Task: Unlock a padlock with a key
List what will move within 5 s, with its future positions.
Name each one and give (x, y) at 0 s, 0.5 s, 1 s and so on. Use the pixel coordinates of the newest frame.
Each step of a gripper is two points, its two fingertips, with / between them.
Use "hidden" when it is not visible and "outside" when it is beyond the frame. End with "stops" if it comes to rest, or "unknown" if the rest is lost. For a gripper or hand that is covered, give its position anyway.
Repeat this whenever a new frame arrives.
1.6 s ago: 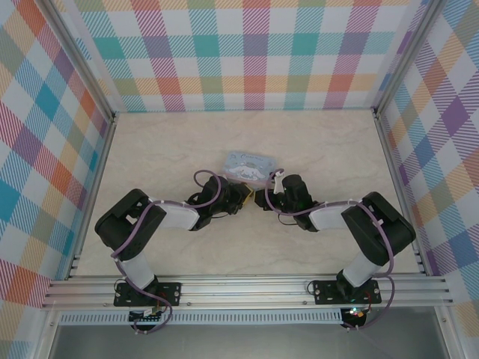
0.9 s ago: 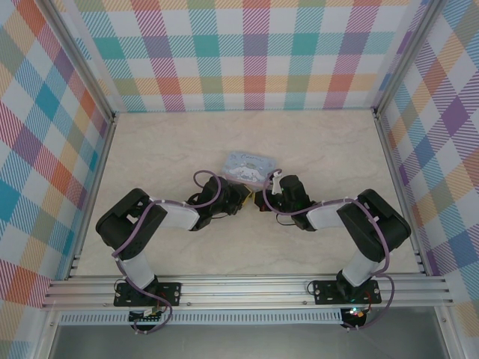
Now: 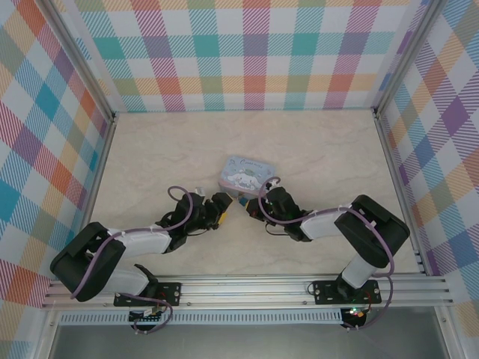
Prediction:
robot's left gripper: (225, 208)/(231, 196) (230, 205)/(234, 196) (240, 203)/(243, 195) (243, 201)/(244, 196) (243, 198)/(243, 198) (243, 196)/(243, 196) (237, 192)/(237, 192) stops
robot's right gripper: (249, 203)/(249, 203) (248, 203)/(248, 203) (248, 203)/(248, 203) (248, 203)/(248, 203) (249, 201)/(251, 203) (258, 196)/(270, 194) (257, 207)/(264, 193) (251, 206)/(254, 193) (248, 203)/(249, 195) (247, 197)/(247, 196) (248, 196)/(248, 195)

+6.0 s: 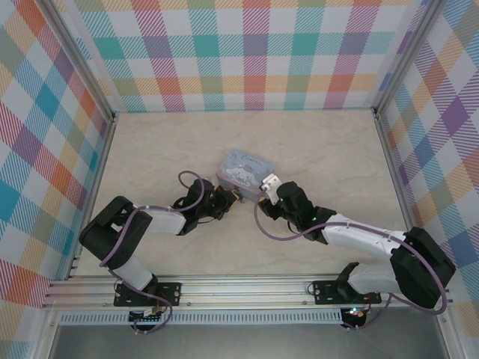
blue cartoon tin box: (245, 175) (247, 173) (247, 173) (245, 172) (241, 170) (236, 168) (229, 166) stops
small teal padlock: (237, 194) (240, 194) (239, 194) (238, 194) (236, 192) (235, 191) (232, 188) stops
small silver key: (242, 201) (244, 202) (241, 203) (240, 203) (239, 202) (238, 201) (234, 197) stops
robot's left gripper: (236, 195)/(236, 195) (236, 201)/(240, 197) (230, 197)/(238, 191) (200, 183)/(212, 175) (188, 189)/(201, 181) (183, 191)/(197, 183) (186, 193)/(199, 184) (188, 183)/(200, 172) (201, 156)/(213, 146) (210, 150)/(221, 141) (214, 152)/(223, 144)
robot's right gripper: (262, 196)/(273, 188) (270, 198)/(281, 192) (266, 200)/(280, 192) (262, 186)/(283, 188) (255, 168)/(274, 172) (246, 158)/(263, 161) (236, 148)/(252, 151) (246, 143)/(263, 146) (251, 181)/(261, 185) (239, 183)/(245, 186) (235, 183)/(240, 186)

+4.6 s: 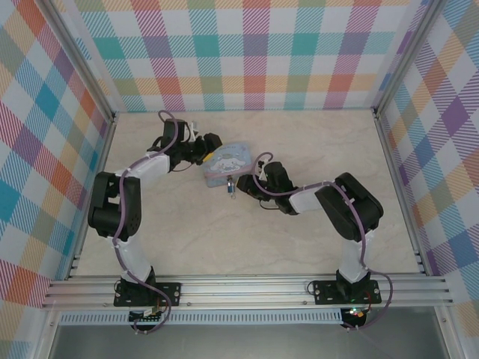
small teal padlock: (231, 187) (231, 187) (230, 187) (230, 185) (230, 184) (233, 180) (238, 175) (251, 174) (257, 185) (257, 203) (256, 223)
small silver key: (233, 196) (232, 196) (232, 195) (230, 194) (228, 193) (229, 188) (235, 182) (247, 181) (255, 194) (257, 212) (257, 231)
robot's left gripper: (211, 150)/(221, 142) (214, 152)/(223, 144) (214, 151)/(224, 144) (214, 151)/(224, 143) (214, 153)/(223, 146) (214, 157)/(223, 150) (215, 157)/(224, 150) (214, 157)/(224, 150) (193, 149)/(209, 140) (167, 182)/(186, 171) (165, 193)/(183, 181)
robot's right gripper: (238, 181)/(243, 183) (234, 183)/(239, 186) (232, 182)/(236, 184) (231, 182)/(232, 182) (234, 180)/(234, 181) (239, 176)/(239, 176) (244, 172)/(244, 172) (259, 171)/(259, 171) (262, 178)/(262, 178) (262, 207)/(263, 207) (258, 217)/(259, 218)

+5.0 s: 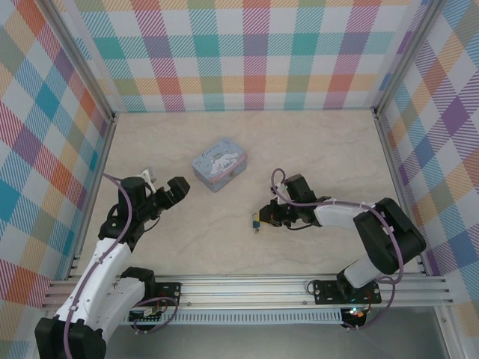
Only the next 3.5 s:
robot's left gripper: (165, 193)/(183, 181) (164, 195)/(183, 183) (164, 196)/(183, 184) (153, 194)/(174, 181) (129, 189)/(155, 178) (142, 187)/(168, 182) (156, 180)/(180, 180) (153, 179)/(178, 178)
robot's right gripper: (258, 217)/(259, 218) (257, 219)/(258, 220) (258, 214)/(263, 216) (286, 188)/(300, 190) (312, 181)/(339, 180) (314, 177)/(340, 176) (318, 172)/(343, 172) (318, 172)/(343, 172)

